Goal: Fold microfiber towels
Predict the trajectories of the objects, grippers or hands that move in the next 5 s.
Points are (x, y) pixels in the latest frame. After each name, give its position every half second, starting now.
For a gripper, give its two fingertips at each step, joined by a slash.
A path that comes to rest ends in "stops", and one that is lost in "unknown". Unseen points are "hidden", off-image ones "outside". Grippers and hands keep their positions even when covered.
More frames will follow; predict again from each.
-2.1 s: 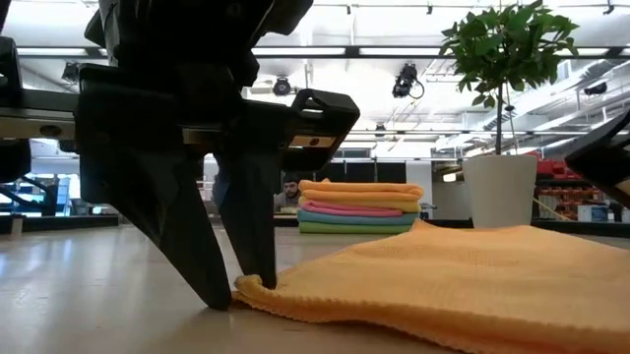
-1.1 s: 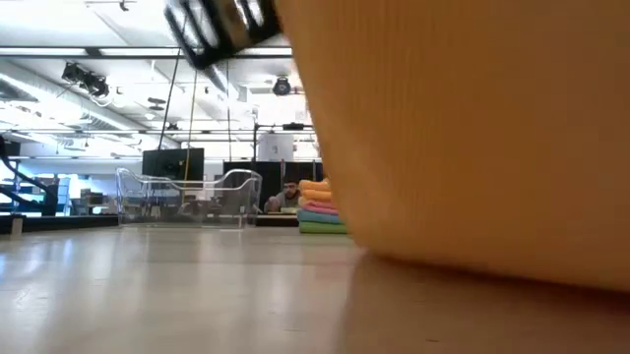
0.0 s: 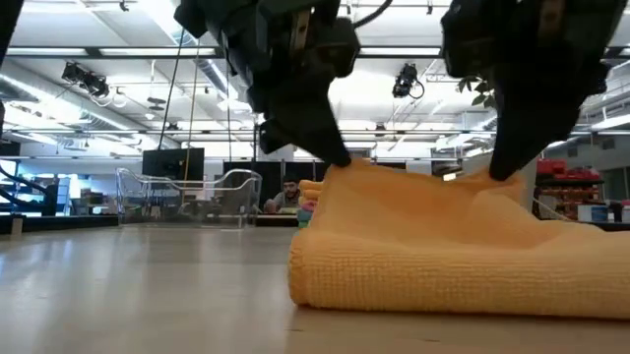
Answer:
orange microfiber towel: (468, 246) (468, 258) (468, 260) (468, 259) (468, 258) (449, 251) (426, 243) stops
robot's left gripper: (342, 165)/(342, 165) (364, 205)/(364, 204) (367, 216)/(372, 211) (357, 166)/(368, 150) (356, 229)/(364, 218) (325, 223)/(328, 221) (274, 132)/(272, 124) (313, 209)/(284, 231) (301, 233)/(274, 259) (293, 235)/(269, 261) (304, 256)/(295, 271)
robot's right gripper: (498, 180)/(498, 180) (516, 205)/(516, 205) (519, 194)/(527, 198) (515, 146)/(524, 156) (531, 227)/(531, 227) (548, 211)/(548, 211) (528, 156)/(526, 158) (558, 159)/(501, 158) (561, 251)/(500, 231) (561, 255)/(503, 234) (542, 261)/(525, 254)

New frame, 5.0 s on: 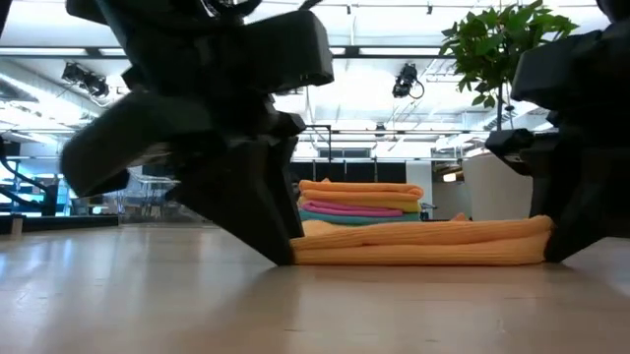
orange microfiber towel: (421, 242) (392, 179) (362, 122) (356, 159) (356, 173) (356, 178) stops
robot's left gripper: (304, 256)/(295, 271) (291, 168)/(290, 168) (311, 94)/(311, 94) (307, 147)/(307, 147) (312, 172)/(311, 173) (306, 172)/(305, 178) (307, 152)/(309, 151) (312, 157)/(312, 156) (183, 72)/(182, 65) outside outside
robot's right gripper: (542, 261)/(525, 254) (525, 185)/(523, 186) (396, 81)/(396, 81) (396, 156)/(396, 155) (401, 179)/(401, 179) (422, 175)/(422, 176) (392, 156)/(393, 156) (405, 174)/(405, 174) (415, 76)/(416, 77) (441, 98)/(441, 101) (438, 81)/(438, 84)

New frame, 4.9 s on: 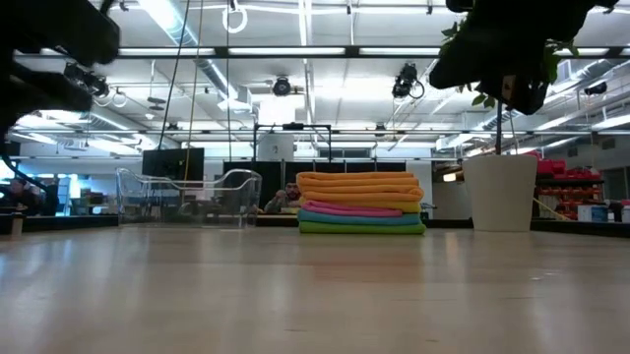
orange microfiber towel: hidden hidden (102, 121) (435, 97) (325, 230) (325, 234) (325, 232) (325, 231) (325, 232) (325, 231) (313, 206)
robot's left gripper: outside outside (133, 61)/(132, 59) outside (77, 193)/(75, 193) (102, 126)/(74, 115) (129, 145)/(124, 131) (134, 148)/(129, 132) (136, 140)/(132, 125) (125, 141)/(120, 125) (127, 141)/(122, 126)
robot's right gripper: (437, 85)/(438, 88) (466, 65)/(466, 70) (482, 22)/(481, 26) outside (482, 92)/(483, 94) (351, 153)/(368, 170) (319, 189)/(341, 213) (307, 155)/(307, 156) (330, 176)/(339, 183) (310, 185)/(332, 206) (339, 162)/(339, 163)

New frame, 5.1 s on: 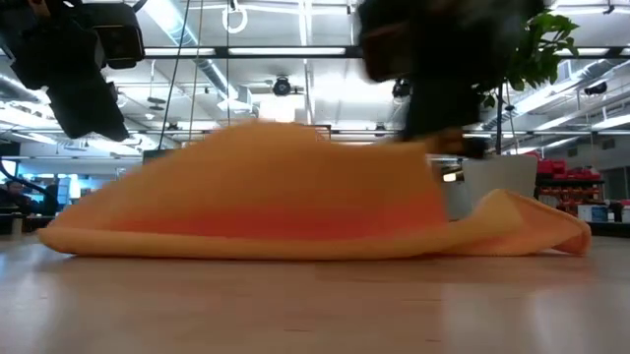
orange microfiber towel: (310, 200) (329, 246) (345, 287) (345, 287) (345, 287) (345, 287) (345, 284) (354, 221) (357, 138) (334, 118) (310, 71)
robot's left gripper: (125, 139)/(120, 123) (142, 114)/(134, 90) (280, 161)/(283, 154) (303, 198)/(302, 198) (307, 224)/(304, 232) (311, 235)/(312, 240) (321, 229)/(323, 230) (303, 170)/(303, 170) (282, 1)/(282, 0) outside outside
robot's right gripper: (396, 147)/(396, 148) outside outside (562, 204)/(581, 215) (553, 213)/(573, 223) (564, 228)/(585, 237) (532, 237)/(534, 238) (503, 181)/(504, 181) (438, 2)/(438, 2) outside outside

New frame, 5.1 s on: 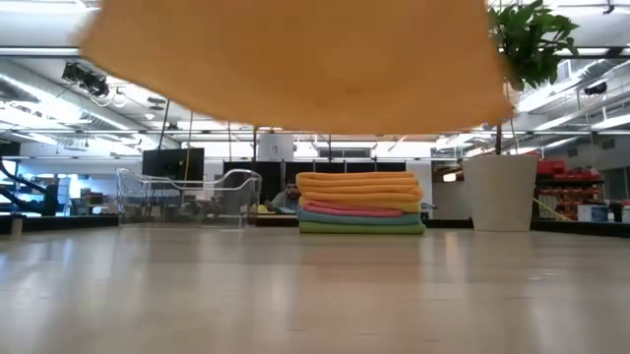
orange microfiber towel: (305, 59) (313, 133) (320, 206) (300, 236) (300, 236) (300, 236) (300, 236) (300, 236) (303, 232) (308, 224) (316, 216)
robot's left gripper: outside (216, 68)/(216, 67) (199, 101)/(199, 100) (193, 139)/(191, 137) (207, 152)/(206, 152) (203, 157)/(198, 152) (205, 150)/(201, 145) (204, 150)/(203, 148) (209, 154)/(207, 151) (211, 154)/(210, 152) (250, 108)/(249, 108)
robot's right gripper: outside (431, 70)/(431, 70) (464, 121)/(464, 121) (526, 148)/(526, 148) (516, 192)/(517, 197) (515, 225)/(535, 256) (507, 207)/(518, 227) (507, 206)/(521, 230) (502, 211)/(519, 242) (501, 210)/(502, 212) (425, 119)/(425, 119)

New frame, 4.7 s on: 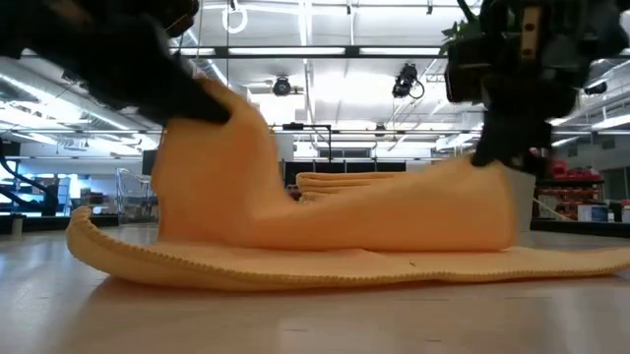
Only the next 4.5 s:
orange microfiber towel: (310, 221) (321, 212) (322, 212) (324, 220) (336, 228) (343, 231) (335, 222) (334, 242) (330, 257) (330, 261)
robot's left gripper: (230, 124)/(229, 123) (213, 119)/(212, 119) (255, 144)/(254, 143) (224, 138)/(223, 137) (184, 187)/(183, 187) (175, 199)/(173, 198) (157, 156)/(156, 155) (149, 196)/(147, 195) (89, 151)/(41, 111) (175, 207)/(170, 201)
robot's right gripper: (477, 170)/(477, 170) (483, 138)/(482, 138) (430, 148)/(430, 148) (480, 153)/(480, 153) (554, 180)/(554, 180) (620, 194)/(620, 194) outside outside outside (620, 197)/(619, 198)

